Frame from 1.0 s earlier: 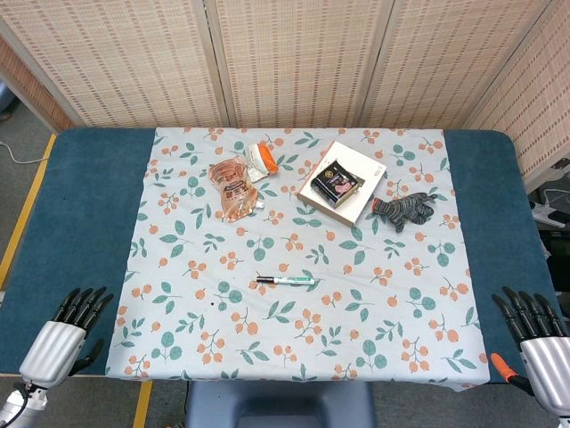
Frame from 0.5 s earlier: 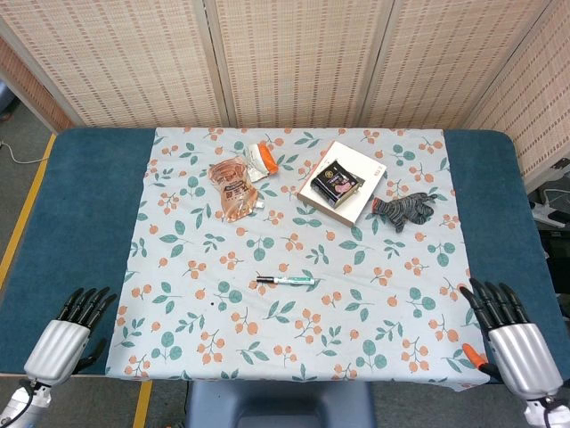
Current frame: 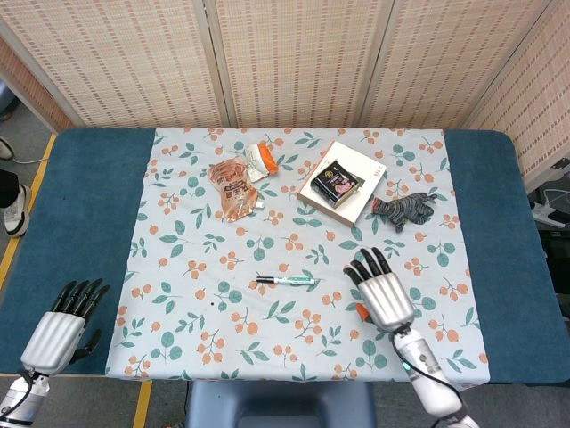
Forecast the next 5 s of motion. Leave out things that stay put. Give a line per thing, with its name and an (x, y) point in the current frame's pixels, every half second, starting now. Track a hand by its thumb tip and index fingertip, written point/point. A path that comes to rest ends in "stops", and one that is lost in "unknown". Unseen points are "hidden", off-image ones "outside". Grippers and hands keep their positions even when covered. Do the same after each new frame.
white and green marker body: (292, 281) (292, 281) (292, 281) (293, 282) (293, 283) (294, 282) (293, 278) (284, 276) (281, 277) stops
black marker cap: (265, 280) (265, 280) (265, 280) (265, 280) (265, 284) (266, 280) (265, 276) (254, 276) (251, 276) stops
left robot hand: (99, 330)/(109, 285) (94, 325)/(102, 280) (91, 322)/(98, 277) (91, 322)/(98, 277) (90, 323)/(97, 277) (111, 316)/(120, 278) (165, 298)/(176, 277) (221, 287)/(230, 265) (240, 285)/(247, 268) (246, 285)/(251, 272) (249, 282)/(252, 274)
right robot hand: (358, 305)/(346, 268) (307, 289)/(297, 262) (293, 286)/(283, 264) (292, 286)/(283, 266) (291, 288)/(283, 268) (292, 287)/(285, 268) (293, 284)/(286, 264) (283, 282)/(275, 263) (280, 283)/(273, 263) stops

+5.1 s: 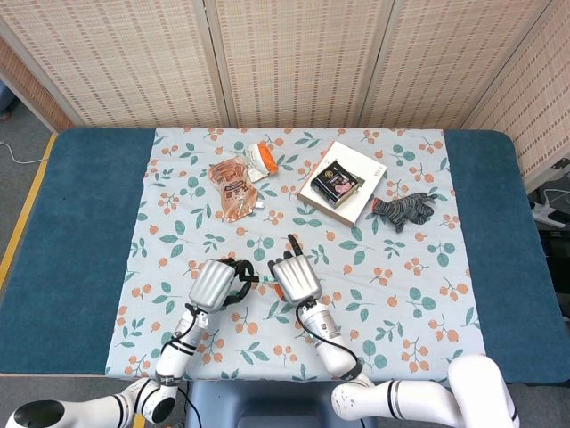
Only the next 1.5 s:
white and green marker body: (280, 280) (280, 278) (281, 277) (292, 275)
black marker cap: (249, 278) (249, 276) (241, 271) (229, 274)
left robot hand: (249, 282)/(252, 274) (249, 280)/(251, 272) (241, 274)/(243, 267) (226, 276)/(230, 266)
right robot hand: (276, 284)/(271, 265) (275, 283)/(270, 263) (283, 283)/(276, 263) (294, 281)/(286, 262)

